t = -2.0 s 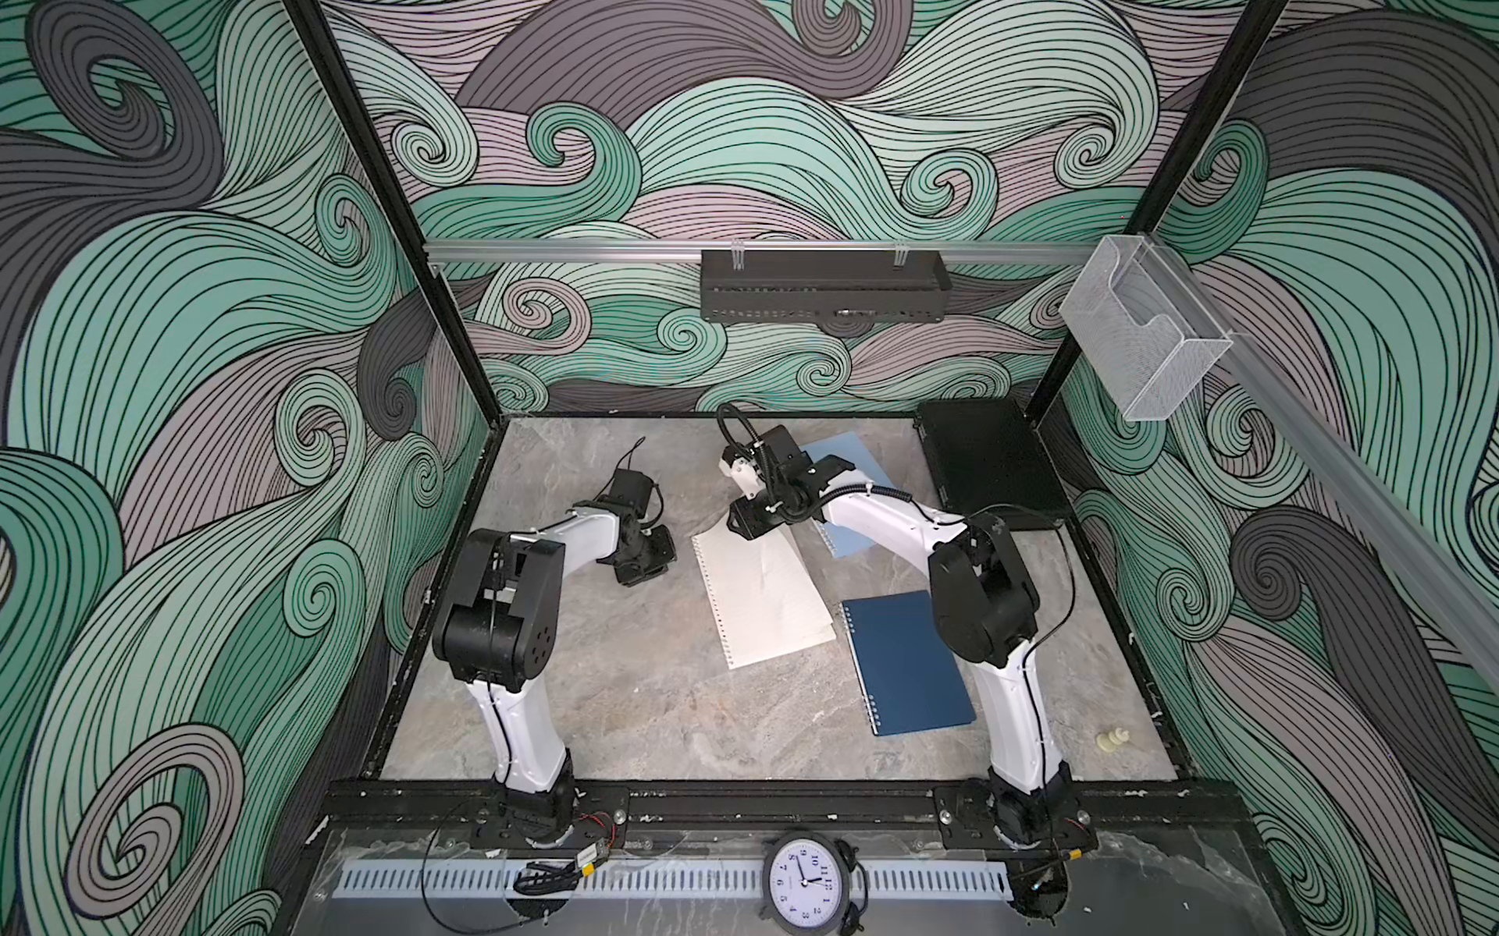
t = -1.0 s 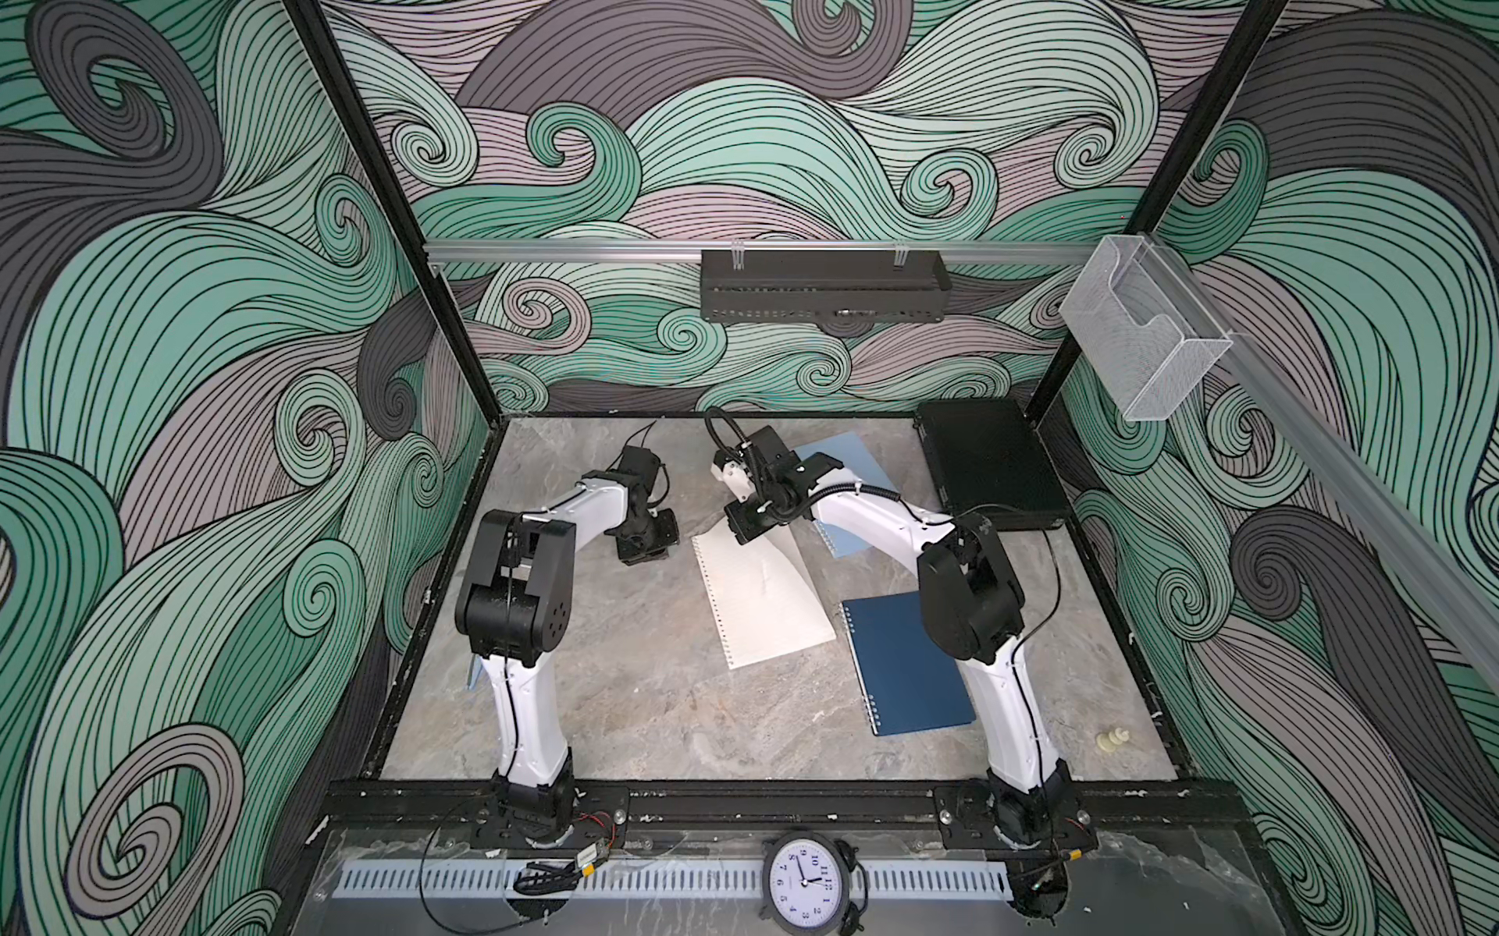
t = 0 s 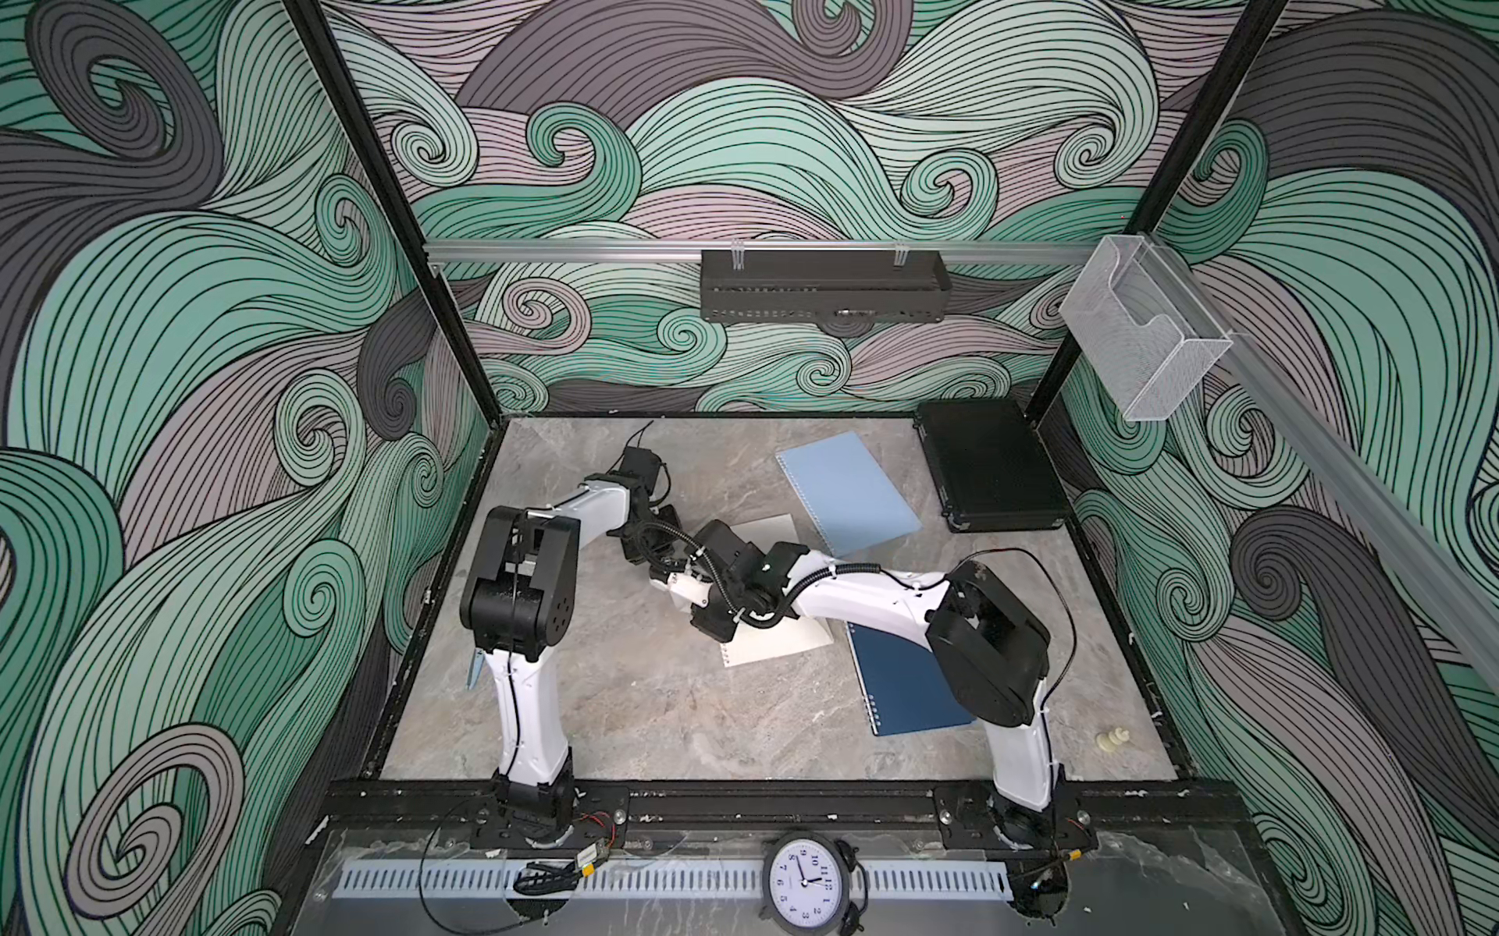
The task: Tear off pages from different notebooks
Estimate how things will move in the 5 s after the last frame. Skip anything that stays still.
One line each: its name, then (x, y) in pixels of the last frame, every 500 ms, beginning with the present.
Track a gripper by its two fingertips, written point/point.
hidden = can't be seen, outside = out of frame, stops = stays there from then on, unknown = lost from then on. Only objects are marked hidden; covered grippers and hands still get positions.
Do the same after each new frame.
white paper page: (757, 606) (757, 606) (752, 613) (746, 651) (741, 690) (711, 745) (712, 713) (674, 634) (599, 569) (589, 544) (590, 541)
robot's left gripper: (671, 552)/(672, 551) (667, 550)/(667, 550) (684, 507)/(685, 507) (728, 547)/(729, 547) (730, 562)/(731, 562) (740, 559)/(741, 559) (716, 547)/(716, 546) (589, 507)/(589, 507) (525, 531)/(525, 531) (522, 525)/(522, 524) (576, 547)/(577, 546)
robot's right gripper: (696, 613)/(697, 611) (700, 592)/(700, 591) (688, 599)/(689, 597) (677, 630)/(678, 629) (657, 677)/(658, 675) (645, 785)/(646, 782) (677, 657)/(678, 656) (633, 588)/(635, 587) (577, 499)/(578, 498) (593, 480)/(594, 479) (621, 483)/(623, 483)

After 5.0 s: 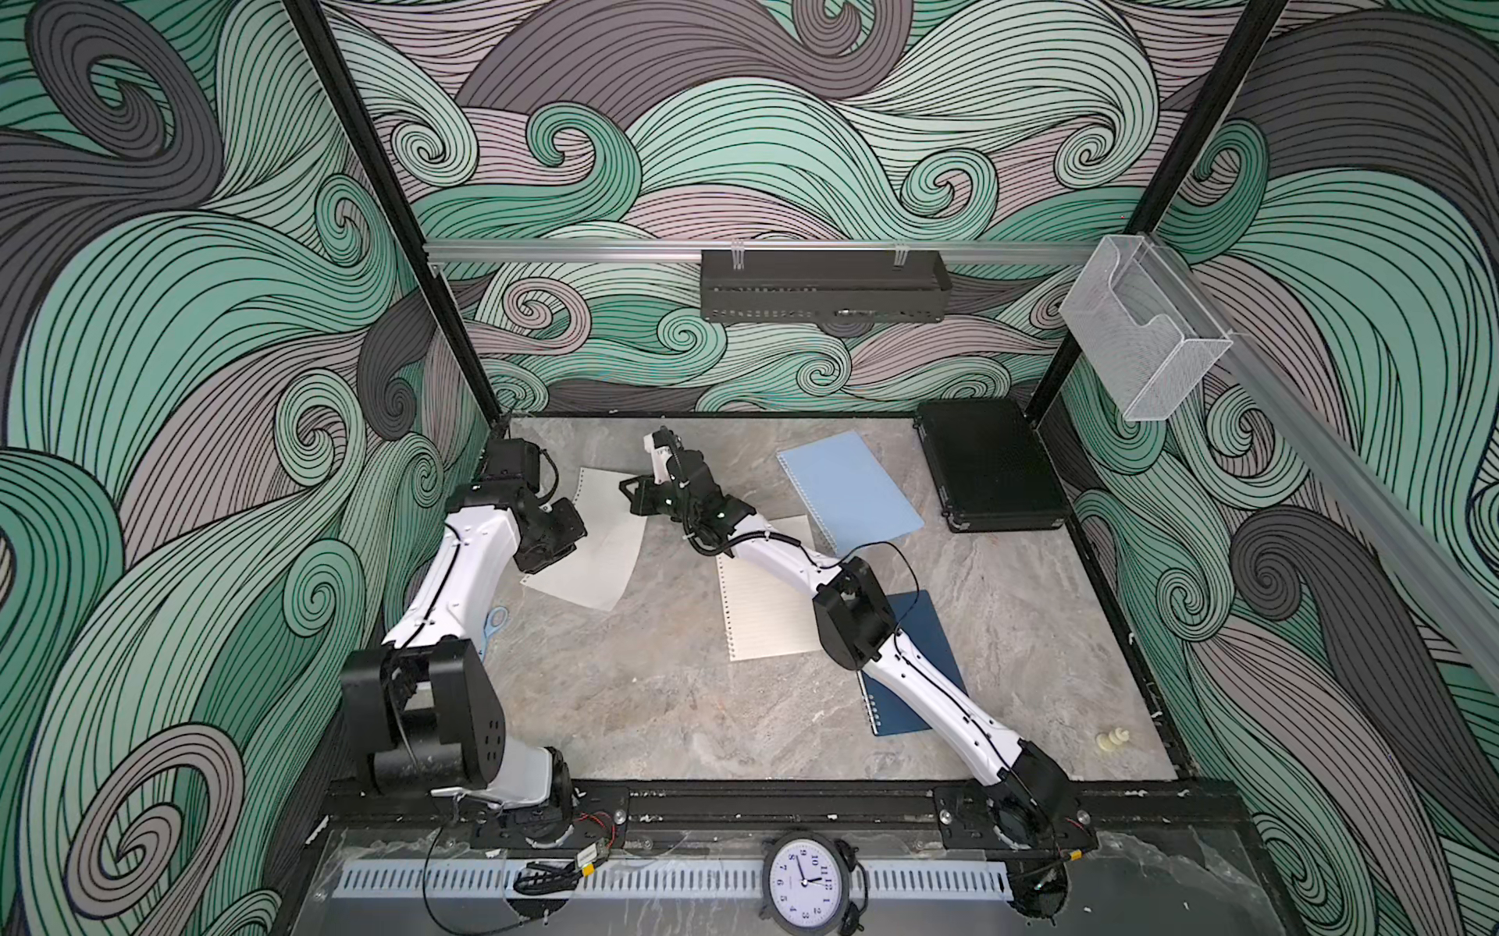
white paper page: (590, 541) (593, 545) (600, 548) (600, 548) (596, 540) (586, 520) (575, 505) (561, 501) (564, 502) (586, 505) (580, 508)
robot's left gripper: (573, 545)/(574, 545) (585, 542)/(595, 536) (596, 537)/(615, 528) (595, 540)/(616, 533) (587, 541)/(607, 533) (565, 522)/(583, 512) (558, 504)/(574, 493) (543, 501)/(557, 488) (542, 501)/(555, 487) (572, 505)/(588, 494) (570, 501)/(586, 490)
robot's right gripper: (621, 482)/(622, 482) (619, 477)/(648, 477) (649, 423)/(694, 415) (718, 502)/(765, 485) (768, 516)/(819, 499) (801, 516)/(855, 500) (837, 520)/(895, 506) (831, 524)/(889, 511) (837, 520)/(896, 509) (843, 525)/(901, 514) (854, 532)/(912, 521)

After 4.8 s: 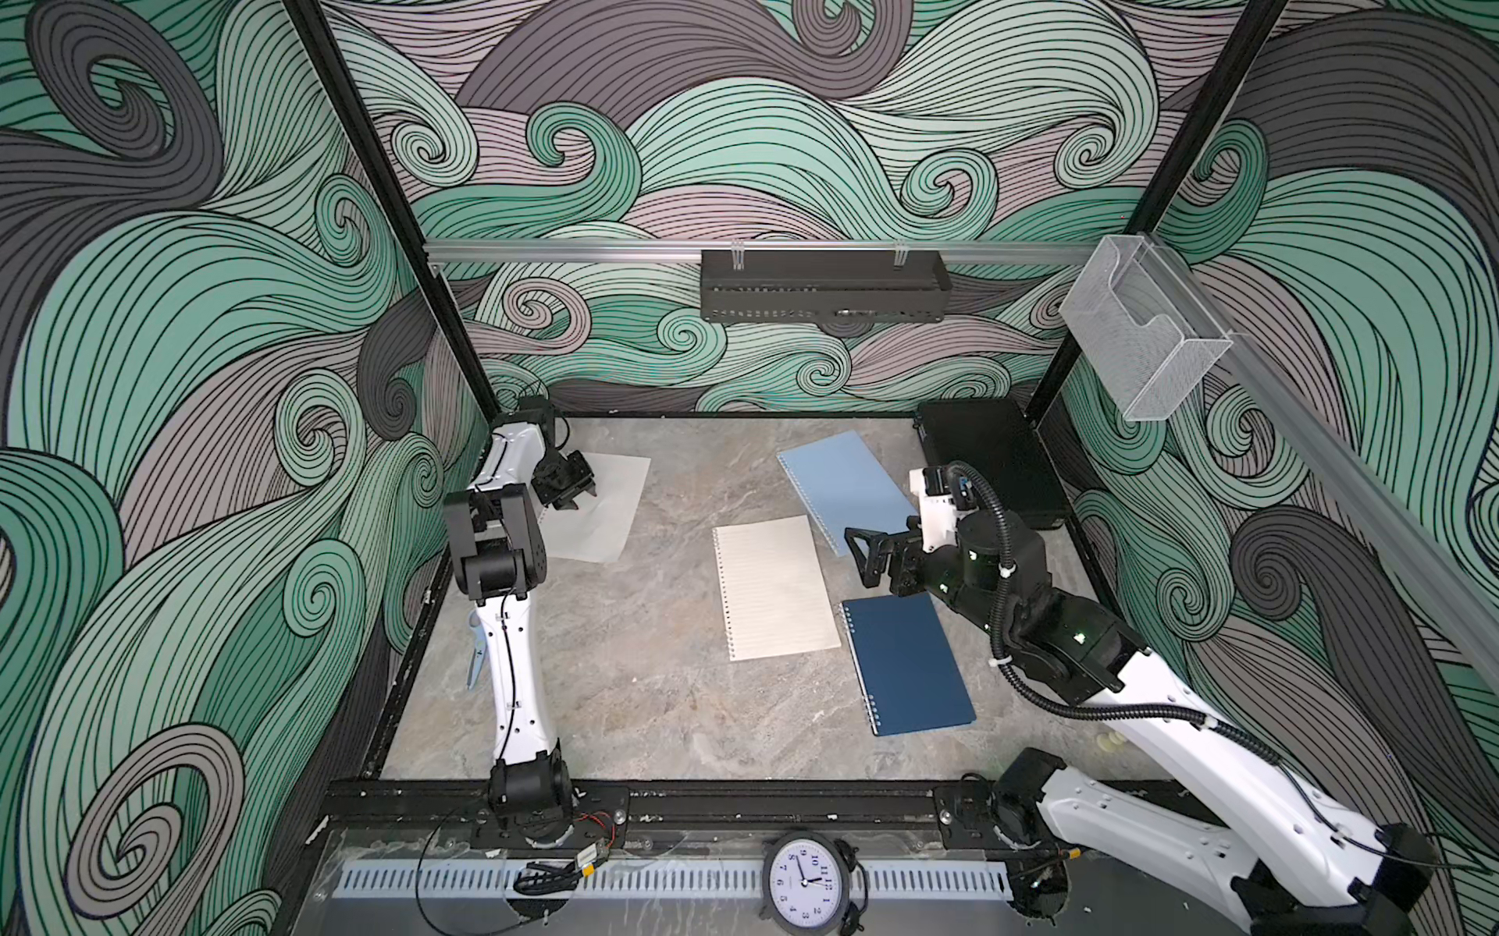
white paper page: (590, 508) (564, 508) (550, 508) stops
robot's left gripper: (578, 505)/(594, 494) (549, 504)/(565, 492) (529, 503)/(545, 491) (527, 482)/(543, 468) (562, 486)/(581, 471) (616, 592)/(639, 578) (637, 657)/(659, 638) (691, 686)/(714, 667) (704, 688)/(728, 668) (688, 667)/(712, 646) (669, 640)/(693, 621)
robot's right gripper: (847, 531)/(905, 521) (857, 533)/(915, 523) (857, 537)/(916, 526) (857, 537)/(916, 527) (832, 575)/(888, 568) (814, 614)/(867, 603) (758, 558)/(806, 540) (724, 525)/(764, 511) (727, 528)/(764, 517) (736, 536)/(772, 526) (754, 555)/(792, 544)

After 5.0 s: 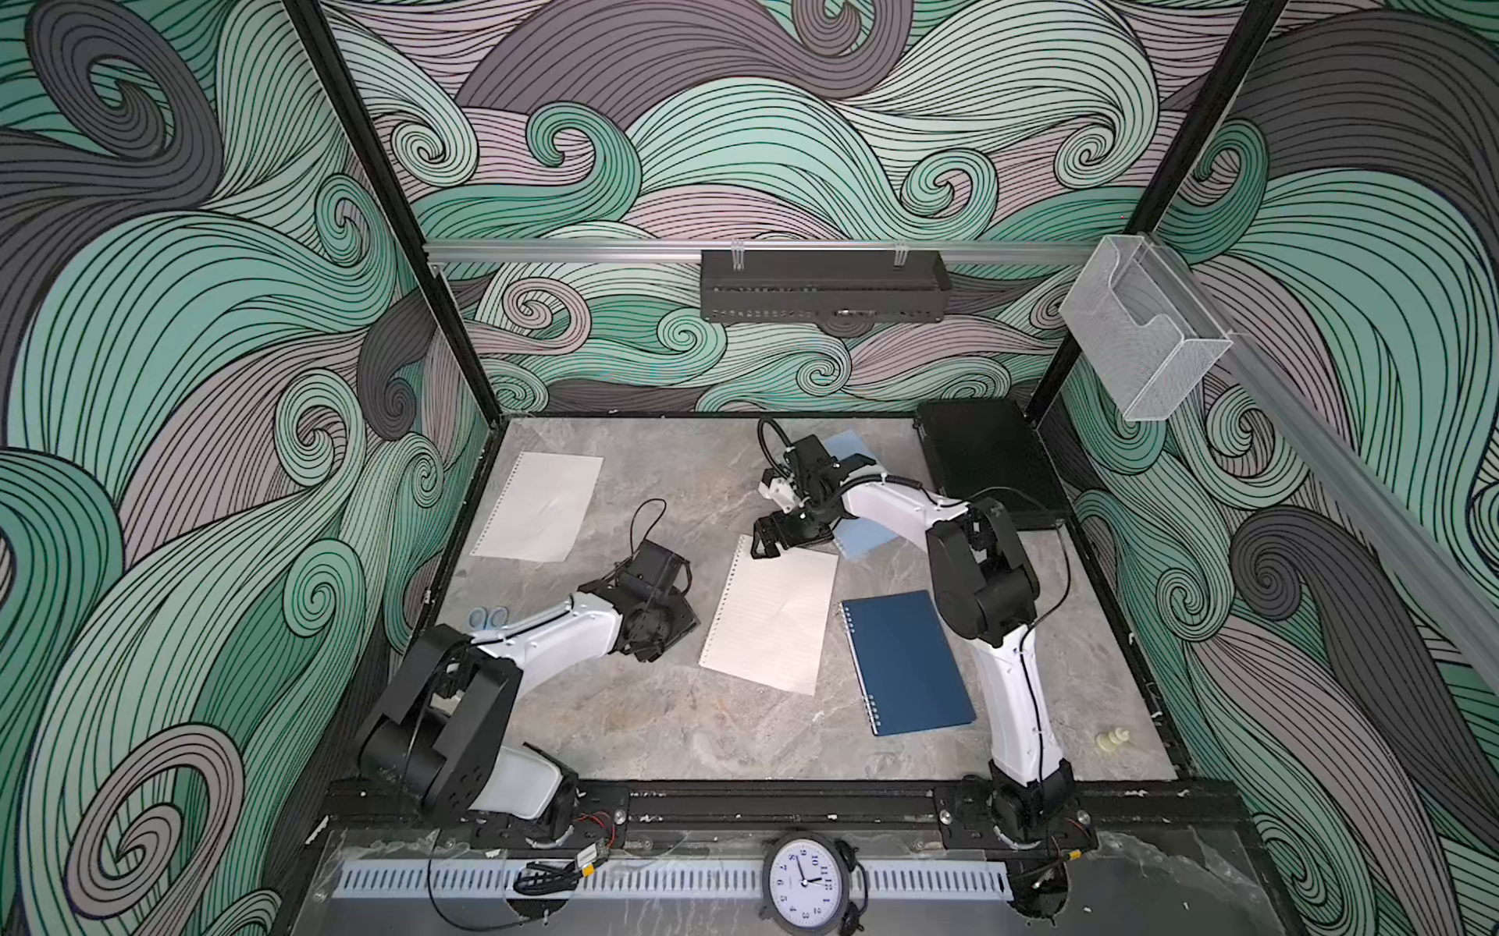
robot's left gripper: (669, 640)/(693, 621) (664, 618)/(688, 602) (657, 671)/(682, 642) (669, 676)/(687, 640) (683, 658)/(699, 622) (681, 653)/(700, 619) (684, 646)/(703, 614) (683, 639)/(703, 609) (670, 634)/(693, 607) (673, 624)/(699, 599) (669, 617)/(694, 596)
robot's right gripper: (754, 555)/(792, 544) (773, 571)/(814, 562) (766, 560)/(808, 552) (757, 560)/(797, 555) (749, 586)/(788, 581) (739, 604)/(777, 598) (733, 622)/(770, 612) (730, 627)/(766, 616) stops

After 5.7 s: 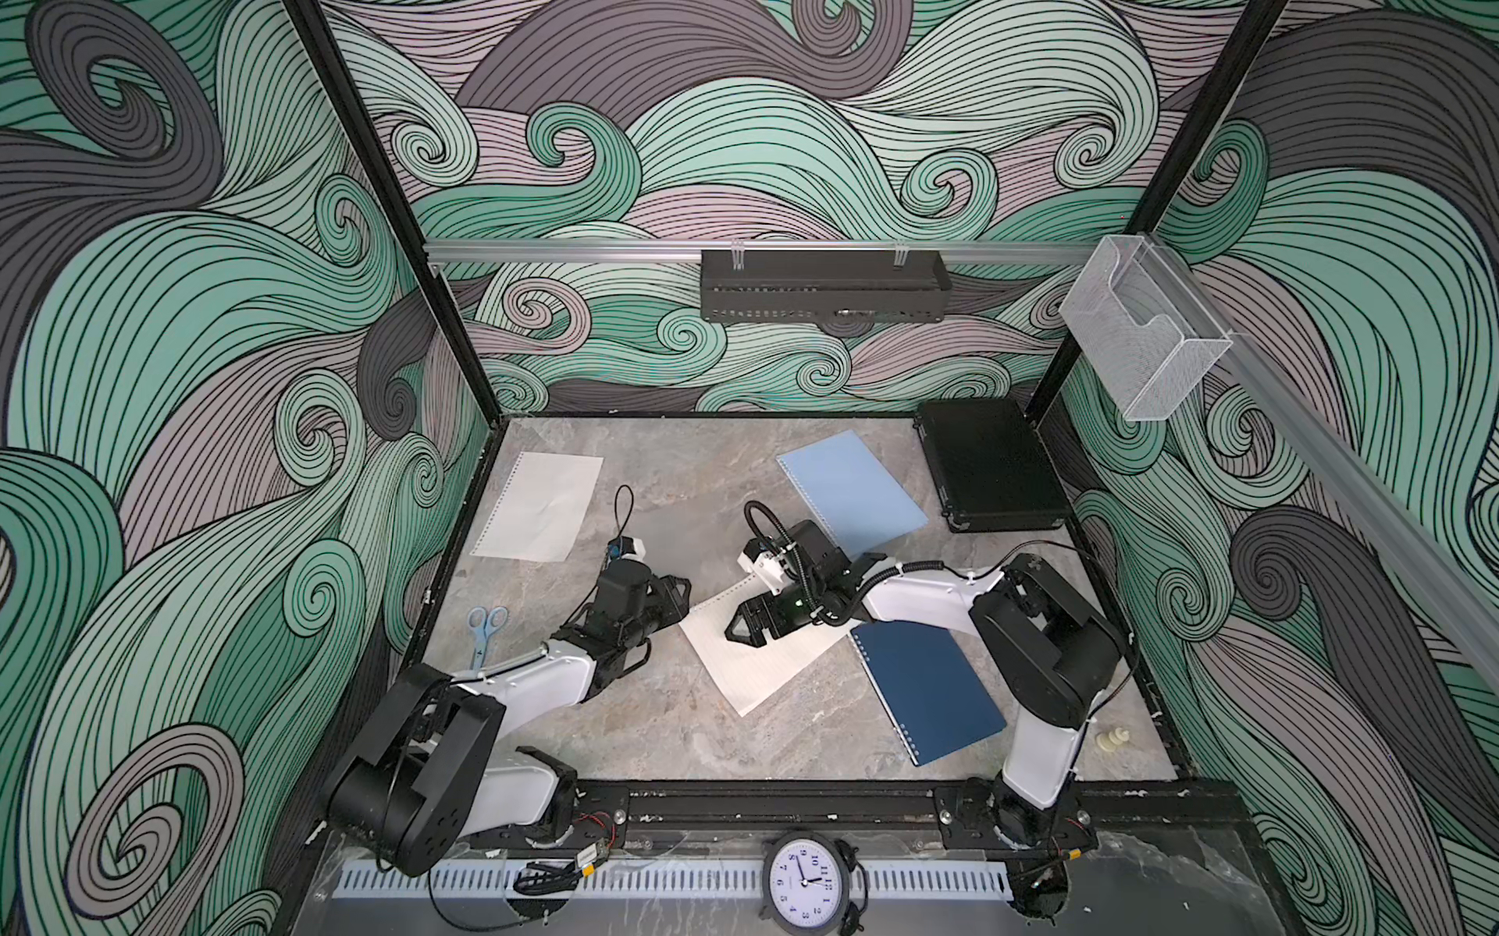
white paper page: (539, 505) (539, 505) (539, 505) (539, 505) (533, 493) (527, 475) stops
cream spiral notebook with translucent cover: (766, 634) (771, 634) (740, 636) (709, 638) stops
robot's left gripper: (669, 593)/(689, 585) (677, 581)/(679, 581) (660, 586)/(660, 586) (605, 612)/(606, 612) (614, 609)/(615, 609) (594, 622)/(615, 608) (586, 645)/(608, 620) (593, 668)/(613, 640) (604, 657)/(621, 627) (606, 647)/(622, 619) (618, 624)/(634, 598)
robot's right gripper: (729, 638)/(763, 623) (729, 639)/(763, 623) (732, 641)/(769, 625) (743, 634)/(787, 625) (748, 619)/(792, 623) (752, 611)/(796, 616) (752, 576)/(798, 572) (720, 550)/(761, 539) (697, 538)/(730, 532) (681, 542)/(710, 539) (682, 542)/(704, 541)

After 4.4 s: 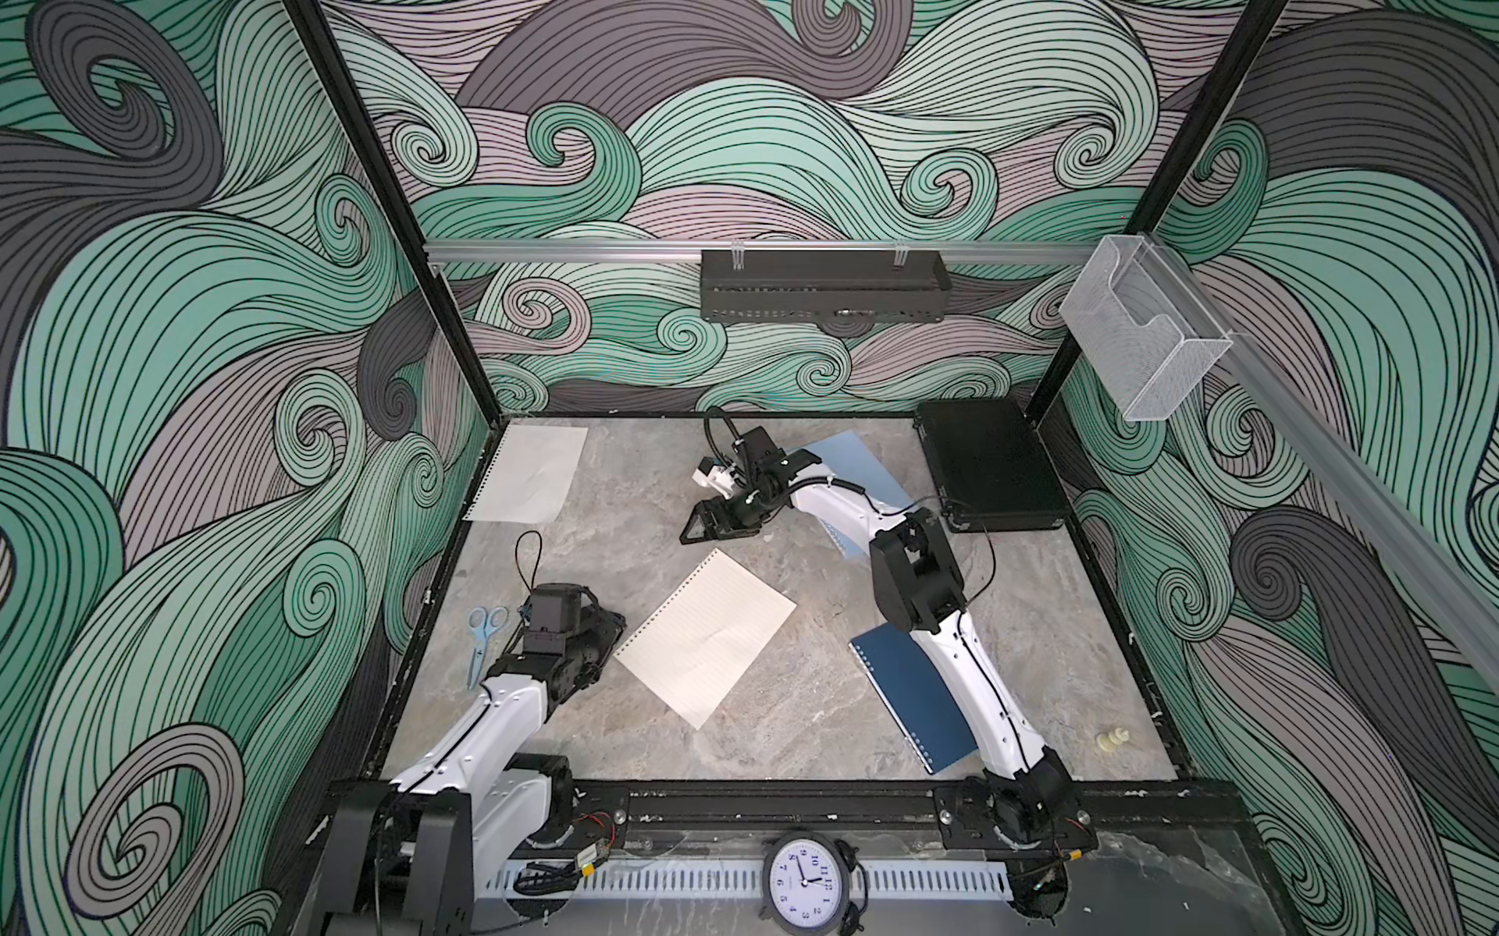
robot's left gripper: (606, 651)/(622, 622) (615, 630)/(631, 603) (620, 607)/(637, 586) (608, 616)/(628, 598) (599, 596)/(607, 590) (602, 597)/(602, 597) (598, 607)/(599, 606) (600, 605)/(600, 605) (606, 607)/(606, 607) (609, 606)/(618, 601) (616, 603)/(628, 598)
robot's right gripper: (683, 540)/(713, 537) (680, 543)/(705, 542) (685, 531)/(701, 530) (689, 523)/(692, 522) (692, 523)/(694, 523) (689, 516)/(706, 513) (729, 527)/(763, 522) (769, 620)/(810, 621) (738, 608)/(776, 612) (733, 598)/(770, 604) (733, 590)/(769, 597)

